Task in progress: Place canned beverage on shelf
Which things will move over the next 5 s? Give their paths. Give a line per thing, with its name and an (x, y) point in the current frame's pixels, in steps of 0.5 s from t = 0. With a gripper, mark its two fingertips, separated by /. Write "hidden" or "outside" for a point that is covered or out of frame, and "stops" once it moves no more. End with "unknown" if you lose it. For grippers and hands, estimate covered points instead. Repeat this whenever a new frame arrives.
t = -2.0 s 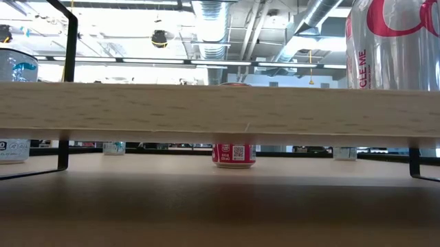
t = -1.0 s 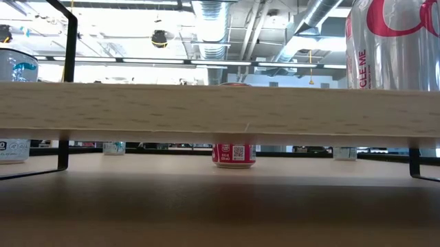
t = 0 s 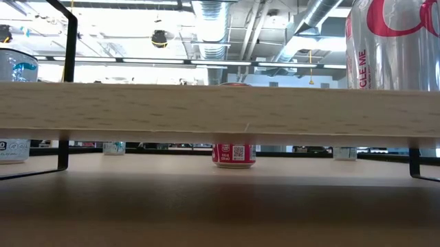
red Coca-Cola can: hidden hidden hidden hidden (71, 14) (210, 4) (264, 11) (263, 27) (257, 32) (239, 36) (222, 37)
black robot gripper: outside outside outside outside outside outside outside (242, 0)/(231, 18) (236, 0)/(224, 20) (226, 0)/(216, 22) (220, 0)/(212, 22)

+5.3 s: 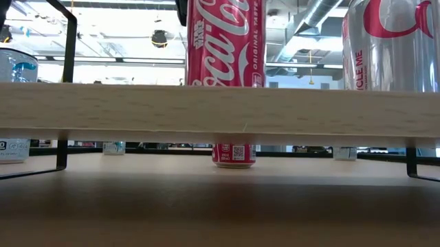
red Coca-Cola can: (226, 37) (235, 38) (256, 38) (310, 30) (313, 18) (206, 21) (203, 27) (268, 34) (335, 27) (349, 34) (349, 36)
black robot gripper: (224, 0)/(216, 22) (232, 0)/(222, 23) (252, 0)/(237, 22) (293, 0)/(271, 10) (308, 0)/(285, 1) outside outside (270, 0)/(252, 11) outside (296, 0)/(265, 1) (296, 0)/(265, 1)

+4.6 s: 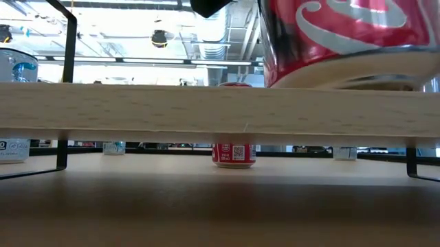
black robot gripper: (296, 0)/(265, 1) (296, 0)/(265, 1) (298, 1)/(268, 5) (287, 19)/(266, 37) (263, 85)/(250, 88) (252, 88)/(242, 84) (236, 68)/(236, 50) (236, 84)/(237, 75) (233, 96)/(251, 91) (229, 101)/(244, 96) (226, 104)/(241, 99)

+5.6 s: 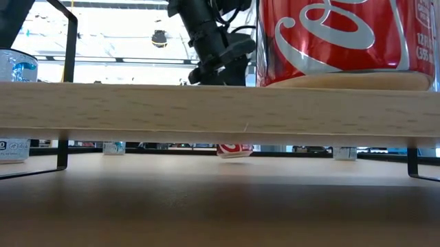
red Coca-Cola can: (232, 123) (229, 127) (237, 130) (237, 130) (237, 130) (237, 130) (235, 129) (236, 118) (263, 64) (282, 35) (283, 38)
black robot gripper: (221, 114)/(243, 108) (217, 115)/(242, 110) (219, 116)/(257, 110) (249, 91)/(259, 91) (241, 101)/(251, 100) (235, 113)/(244, 110) (230, 117)/(237, 113) (233, 104)/(238, 101) (259, 39)/(250, 41) (278, 0)/(262, 13) (281, 1)/(266, 23)

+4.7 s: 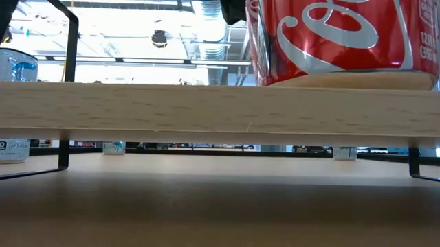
red Coca-Cola can: (347, 38) (350, 38) (352, 37) (352, 37) (352, 37) (352, 37) (352, 37) (352, 37) (352, 37) (352, 37) (359, 39)
black robot gripper: (282, 0)/(266, 21) (280, 1)/(265, 24) (282, 5)/(267, 29) (283, 8)/(267, 33) (286, 8)/(267, 37) (289, 4)/(269, 25) (290, 0)/(272, 7) outside outside outside outside

